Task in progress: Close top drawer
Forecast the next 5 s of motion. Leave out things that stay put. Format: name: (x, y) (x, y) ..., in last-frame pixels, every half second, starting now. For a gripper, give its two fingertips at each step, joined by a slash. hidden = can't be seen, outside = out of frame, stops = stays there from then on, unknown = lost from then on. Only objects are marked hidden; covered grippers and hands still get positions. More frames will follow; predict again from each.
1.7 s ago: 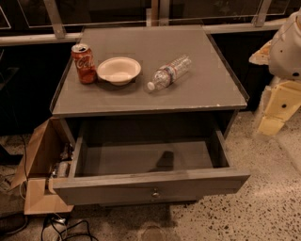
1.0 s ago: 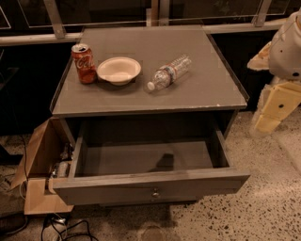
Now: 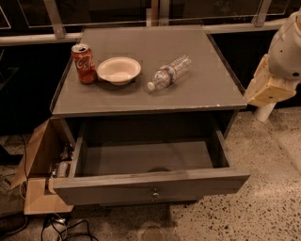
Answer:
robot gripper with yellow fingers: (245, 96)/(247, 101) (243, 104)/(244, 109) (237, 120)/(238, 124) (230, 140)/(231, 144) (222, 160)/(224, 164) (219, 174)/(221, 179) (216, 178)/(217, 183) (213, 178)/(214, 183) (211, 187)/(213, 192) (209, 191)/(210, 195) (205, 192)/(207, 196)

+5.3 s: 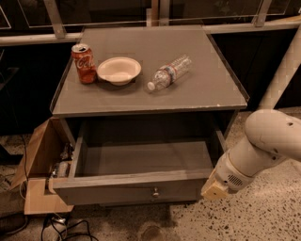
gray wooden top drawer: (150, 161) (150, 161) (150, 161) (150, 161) (150, 161) (150, 149) stops
robot gripper with yellow fingers: (202, 191)/(204, 195) (196, 189)/(198, 194) (194, 189)/(196, 193) (194, 188)/(195, 193) (196, 183)/(194, 206) (202, 167)/(195, 215) (198, 173)/(193, 209) (196, 179)/(194, 203) (195, 185)/(195, 197) (193, 188)/(195, 192) (192, 186)/(193, 190)

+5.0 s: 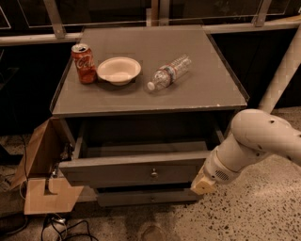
gray wooden top drawer: (150, 148) (150, 148) (150, 147) (150, 145) (150, 145) (149, 137) (149, 135) stops
robot gripper with yellow fingers: (192, 186)/(193, 190) (188, 173)/(190, 177) (187, 164)/(189, 168) (187, 163)/(188, 167) (187, 163)/(188, 167) (195, 148)/(185, 181) (198, 143)/(184, 186) (193, 152)/(184, 178) (186, 163)/(187, 167) (182, 155)/(183, 159) (180, 152)/(182, 155)

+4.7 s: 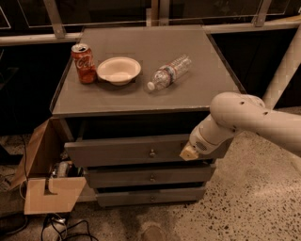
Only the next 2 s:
robot gripper with yellow fingers: (181, 153)/(182, 157) (180, 151)/(182, 154) (181, 148)/(180, 156) (183, 145)/(179, 159) (184, 142)/(177, 163)

